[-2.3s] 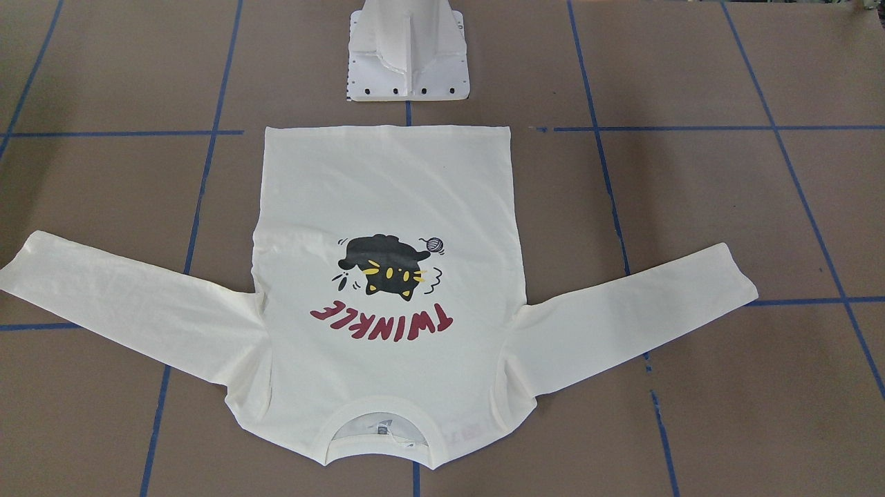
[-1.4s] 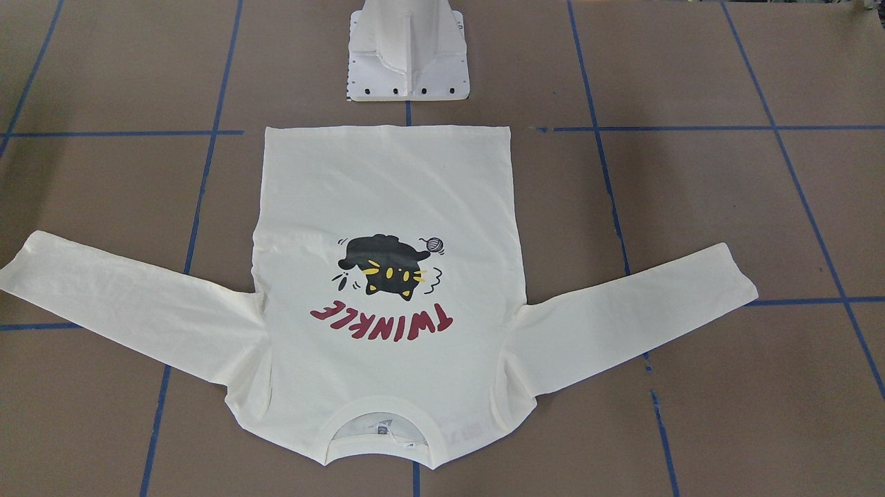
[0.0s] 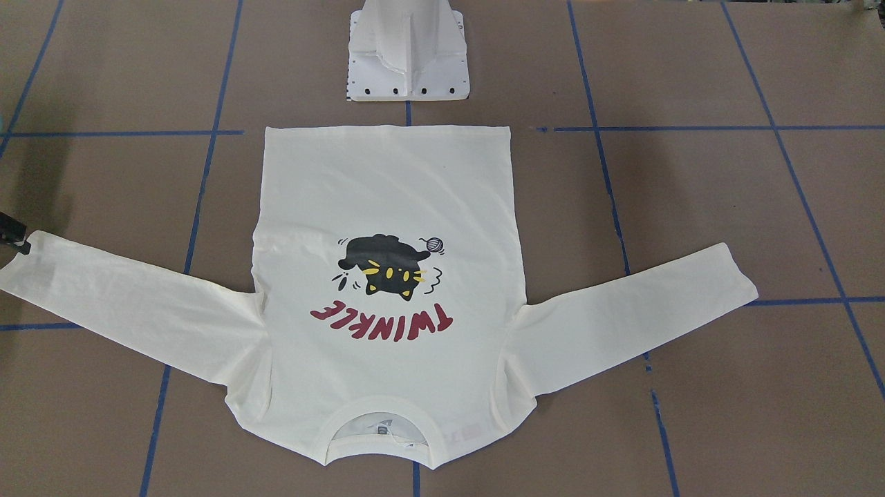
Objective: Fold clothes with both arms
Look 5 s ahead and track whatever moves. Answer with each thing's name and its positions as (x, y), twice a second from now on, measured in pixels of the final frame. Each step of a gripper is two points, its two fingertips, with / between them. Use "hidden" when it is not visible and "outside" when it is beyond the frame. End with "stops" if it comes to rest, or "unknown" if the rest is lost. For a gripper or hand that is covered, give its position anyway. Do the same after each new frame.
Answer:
white long-sleeved shirt: (384, 293) (384, 293) (384, 293) (384, 293) (390, 293) (397, 294) (405, 295) (414, 295) stops
robot's left gripper: outside outside outside outside outside outside outside outside outside outside (845, 254)/(796, 251)
robot's right gripper: (28, 251)/outside (35, 251)/outside (33, 257)/outside (27, 265)/(19, 266) (34, 274)/(33, 274) (103, 294)/(102, 294) (284, 301)/(283, 301) (469, 241)/(468, 242) (509, 220)/(506, 222) (529, 211)/(487, 228) (461, 242)/(408, 246)

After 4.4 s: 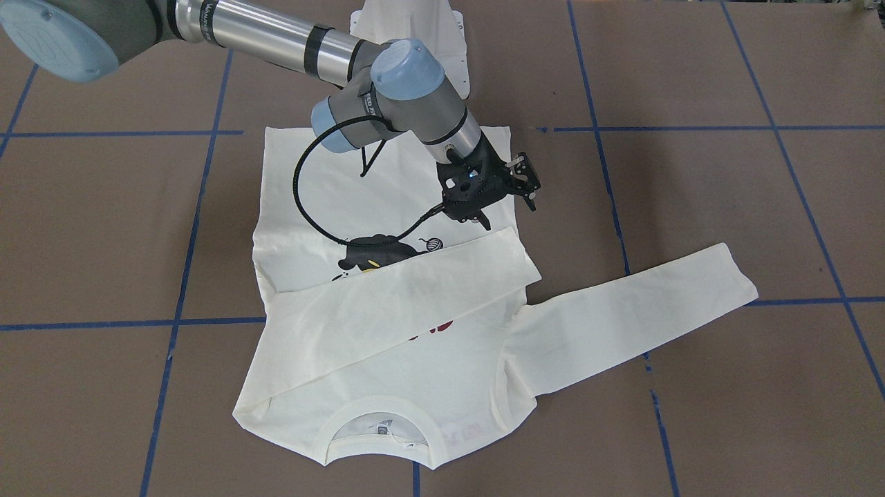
white long-sleeved shirt: (420, 295) (420, 295) (420, 295) (420, 295) (421, 295) (421, 295) (421, 295) (419, 296) (413, 297) (404, 296) (395, 296)
robot's left gripper: outside (862, 253)/(811, 249) (766, 260)/(723, 264) (760, 265)/(718, 271) (760, 267)/(719, 274) (753, 268)/(718, 274) (733, 275)/(729, 275) (724, 275)/(723, 275) (681, 274)/(679, 274) (565, 276)/(564, 276) (364, 238)/(362, 238)
robot's right gripper: (531, 209)/(491, 227) (474, 238)/(422, 244) (341, 249)/(285, 250) (250, 245)/(191, 246) (233, 242)/(174, 244) (233, 242)/(173, 244) (233, 242)/(174, 244) (225, 241)/(165, 242) (167, 237)/(105, 240) (88, 234)/(25, 236) (78, 235)/(16, 236)

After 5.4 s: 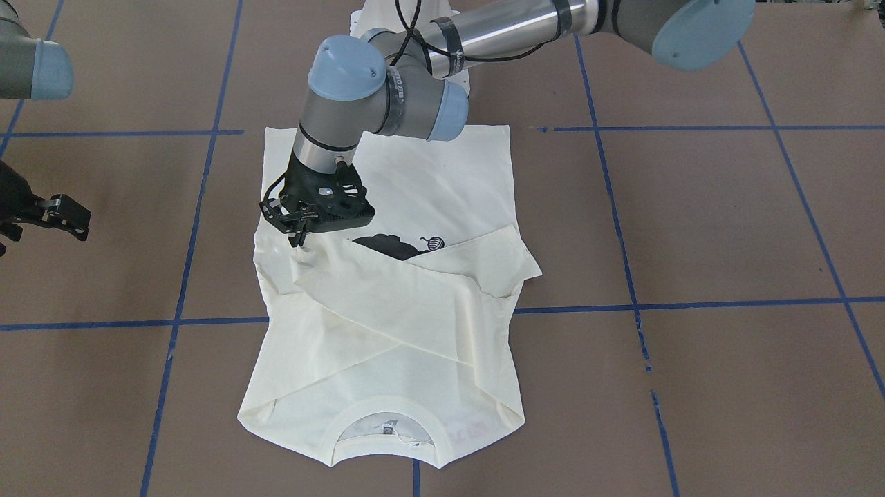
robot's left gripper: (296, 243)/(295, 243) (280, 233)/(267, 234) (329, 233)/(277, 231) (437, 202)/(386, 196) (491, 171)/(440, 162) (496, 167)/(445, 157) (496, 165)/(445, 154) (500, 166)/(449, 156) (515, 168)/(466, 161) (523, 146)/(484, 150) (514, 122)/(480, 132)
robot's right gripper: (83, 236)/(22, 236) (90, 239)/(30, 240) (111, 243)/(53, 244) (205, 220)/(155, 219) (286, 162)/(243, 159) (291, 144)/(250, 140) (290, 141)/(254, 138) (278, 142)/(271, 141) (275, 137)/(275, 137) (272, 129)/(272, 129) (276, 127)/(276, 127)

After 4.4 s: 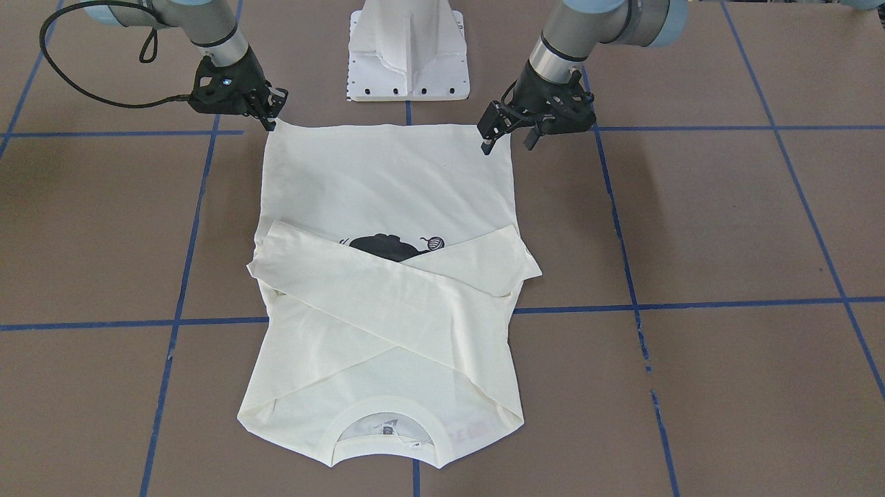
white long-sleeved shirt: (387, 295) (387, 295) (387, 295) (387, 295) (388, 294) (388, 292) (389, 274) (389, 244) (389, 213) (390, 236) (392, 259)
robot's left gripper: (526, 150)/(486, 154) (514, 123)/(479, 132) (517, 124)/(485, 134) (519, 127)/(492, 136) (514, 131)/(496, 137) (502, 132)/(501, 133) (501, 107)/(499, 107) (492, 58)/(491, 58) (488, 45)/(486, 46) (493, 82)/(491, 82) (520, 144)/(518, 145)
robot's right gripper: (272, 129)/(272, 129) (276, 127)/(275, 127) (278, 126)/(277, 126) (276, 126)/(276, 126) (277, 126)/(277, 126) (277, 126)/(277, 126) (272, 104)/(272, 104) (261, 65)/(260, 65) (261, 58)/(261, 58) (269, 116)/(268, 116) (252, 206)/(252, 206)

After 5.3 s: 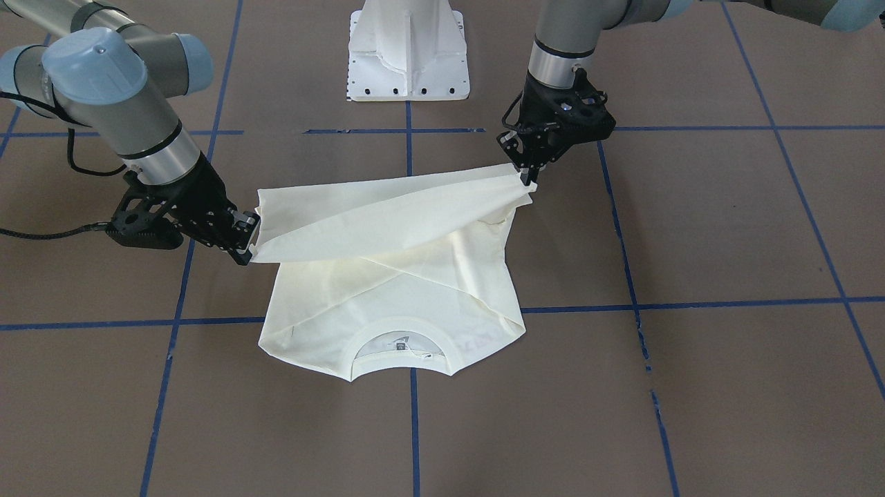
white long-sleeved shirt: (393, 273) (396, 279) (399, 284) (400, 287) (400, 288) (400, 289) (400, 289) (400, 289) (400, 288) (372, 251) (332, 199)
robot's left gripper: (528, 182)/(526, 182) (549, 270)/(548, 271) (560, 308)/(558, 309) (561, 316)/(559, 316) (559, 315)/(549, 317) (576, 308)/(536, 318) (578, 303)/(531, 315) (577, 302)/(530, 314) (575, 299)/(528, 310) (573, 298)/(525, 309) (547, 279)/(501, 289)
robot's right gripper: (247, 258)/(247, 258) (237, 305)/(237, 305) (235, 338)/(235, 338) (243, 355)/(243, 355) (252, 354)/(249, 354) (275, 329)/(240, 323) (274, 245)/(229, 243) (284, 222)/(241, 221) (274, 222)/(265, 222) (262, 183)/(261, 183) (273, 84)/(269, 85)

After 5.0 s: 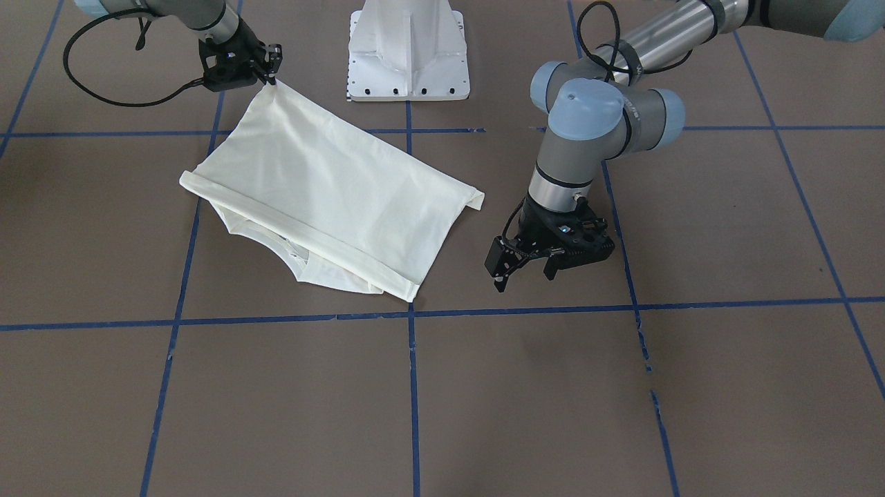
white long-sleeved shirt: (330, 197) (330, 197) (330, 197) (331, 198) (335, 203) (340, 208) (363, 242) (390, 282) (394, 290) stops
robot's left gripper: (546, 278)/(500, 288) (506, 229)/(463, 237) (476, 182)/(443, 193) (467, 181)/(439, 192) (461, 190)/(448, 196) (460, 207)/(459, 207) (487, 285)/(486, 285) (480, 371)/(478, 372) (468, 390)/(457, 394) (530, 402)/(484, 418) (560, 336)/(509, 346)
robot's right gripper: (274, 82)/(269, 83) (305, 71)/(274, 79) (309, 98)/(267, 110) (302, 107)/(259, 118) (301, 108)/(258, 119) (299, 110)/(256, 120) (297, 112)/(254, 122) (297, 118)/(254, 128) (295, 122)/(252, 131) (290, 135)/(246, 142) (317, 167)/(270, 170)

